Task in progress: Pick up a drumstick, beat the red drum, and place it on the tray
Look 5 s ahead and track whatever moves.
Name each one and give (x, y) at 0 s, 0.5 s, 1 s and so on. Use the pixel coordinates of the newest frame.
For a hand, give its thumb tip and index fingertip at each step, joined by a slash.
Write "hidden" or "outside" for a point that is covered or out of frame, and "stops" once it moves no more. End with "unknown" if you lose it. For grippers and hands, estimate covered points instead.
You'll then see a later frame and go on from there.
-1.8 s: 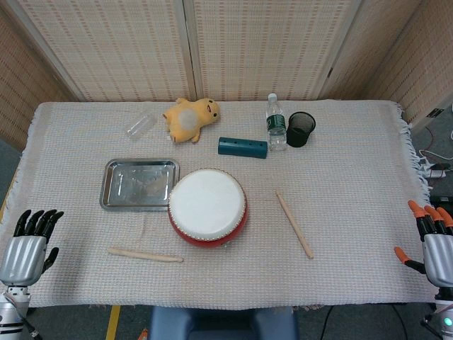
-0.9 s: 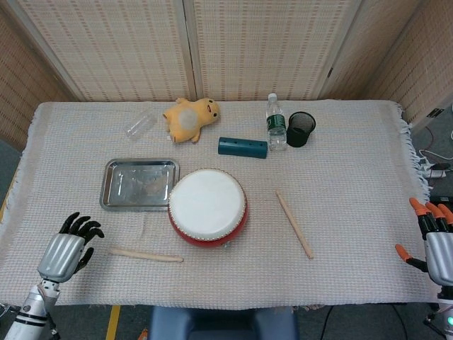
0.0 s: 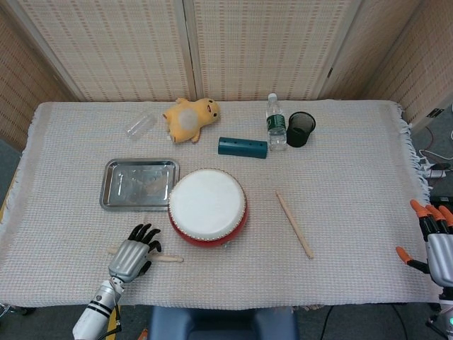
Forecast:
wooden drumstick: (145, 255) (145, 255) (145, 254) (147, 252) (146, 245) (134, 239) (125, 236) (118, 233) (114, 235) (113, 239) (115, 240)
left robot hand: (149, 262)/(159, 251) (151, 261)/(159, 254) (153, 260)/(161, 254) (153, 259)/(160, 255) (148, 254)/(154, 245) (134, 243)/(141, 221) (123, 239)/(134, 224) (116, 234)/(129, 225) (118, 234)/(124, 219) (133, 240)/(128, 226) (139, 246)/(131, 235)

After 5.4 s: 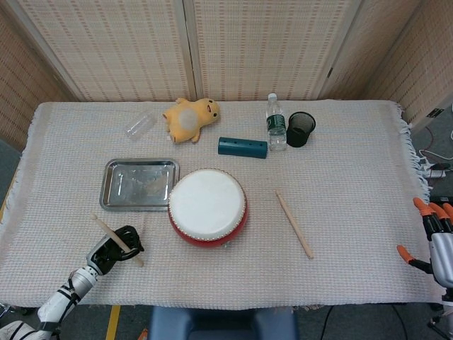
wooden drumstick: (117, 240) (118, 243) (120, 247) (121, 248) (117, 254) (123, 266) (128, 268) (124, 264) (120, 244) (130, 218) (152, 196)
left robot hand: (139, 250)/(132, 239) (142, 254)/(132, 244) (146, 260)/(134, 249) (147, 261)/(134, 250) (144, 262)/(131, 254) (149, 276)/(136, 266) (148, 275)/(138, 270) (142, 266)/(135, 266) (137, 244)/(130, 243) (136, 222)/(137, 216) (155, 202)/(156, 195)
right robot hand: (399, 246)/(415, 199) (397, 246)/(413, 198) (397, 246)/(414, 198) (397, 246)/(414, 198) (396, 246)/(412, 199) (394, 246)/(410, 199) (394, 246)/(410, 199) (394, 246)/(410, 199) (394, 245)/(411, 197) (398, 237)/(416, 189) (401, 236)/(420, 188)

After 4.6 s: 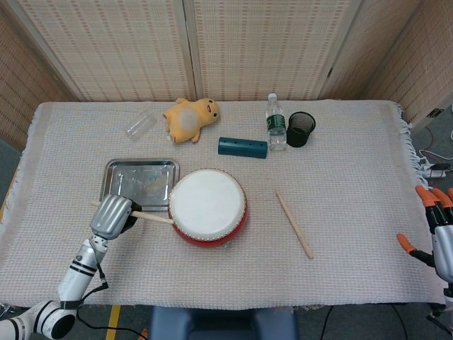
wooden drumstick: (132, 212) (157, 192) (167, 191) (169, 192) (168, 190) (168, 188) (168, 185) (170, 186) (172, 191) stops
left robot hand: (136, 218)/(139, 210) (160, 198)/(161, 191) (170, 198)/(172, 190) (172, 199)/(174, 191) (172, 197)/(174, 190) (172, 195)/(174, 187) (171, 193)/(173, 185) (171, 193)/(174, 186) (174, 197)/(177, 190) stops
right robot hand: (399, 235)/(418, 187) (401, 237)/(421, 188) (403, 238)/(424, 190) stops

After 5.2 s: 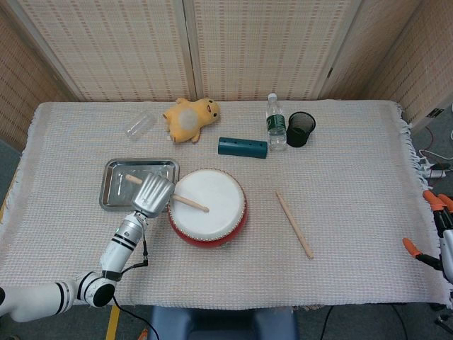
wooden drumstick: (167, 193) (171, 193) (163, 193) (153, 183) (141, 174) (136, 171) (142, 173) (143, 175) (146, 184) stops
left robot hand: (170, 200)/(173, 192) (172, 199)/(176, 191) (166, 200)/(168, 191) (159, 190)/(159, 181) (143, 180)/(144, 173) (139, 178)/(140, 170) (146, 181)/(146, 170) (148, 181)/(150, 154) (143, 183)/(150, 148) (124, 178)/(129, 142) (84, 201)/(87, 166)
right robot hand: (405, 240)/(425, 192) (406, 240)/(427, 193) (404, 240)/(425, 192) (405, 240)/(425, 193) (405, 240)/(426, 192) (404, 238)/(424, 191) (406, 239)/(427, 191) (407, 239)/(429, 192) (410, 240)/(432, 193) (412, 243)/(434, 195) (411, 248)/(432, 204)

